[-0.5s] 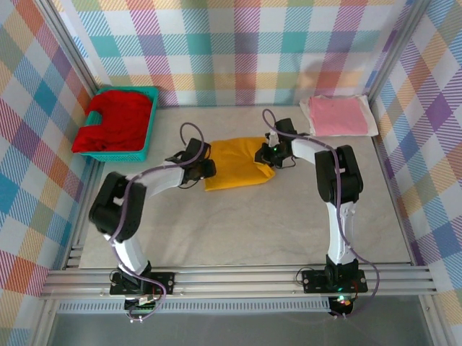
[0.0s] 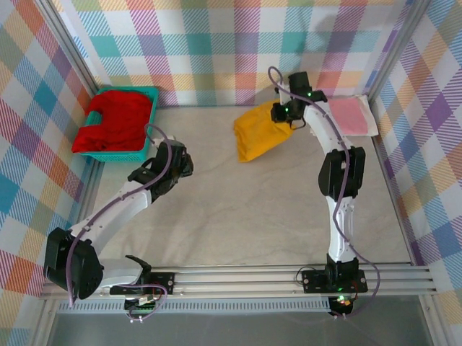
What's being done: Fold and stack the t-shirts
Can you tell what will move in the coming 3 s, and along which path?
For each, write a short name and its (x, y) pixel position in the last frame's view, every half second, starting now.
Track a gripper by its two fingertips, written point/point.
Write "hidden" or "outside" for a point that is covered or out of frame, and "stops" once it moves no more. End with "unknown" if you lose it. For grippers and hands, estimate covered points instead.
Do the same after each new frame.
folded yellow t-shirt: (263, 130) (297, 111) (325, 98) (329, 106) (334, 107) stops
robot's left gripper: (173, 163)/(185, 160) (170, 172)/(182, 169) (169, 176)/(181, 173) (166, 177)/(179, 174) (149, 171)/(169, 165) (132, 188)/(159, 182) (142, 178)/(167, 175)
robot's right gripper: (275, 117)/(276, 117) (309, 100)/(310, 99) (340, 83)/(342, 83) (351, 96)/(358, 94) (357, 89)/(386, 88) (319, 176)/(344, 182) (310, 170)/(333, 172)

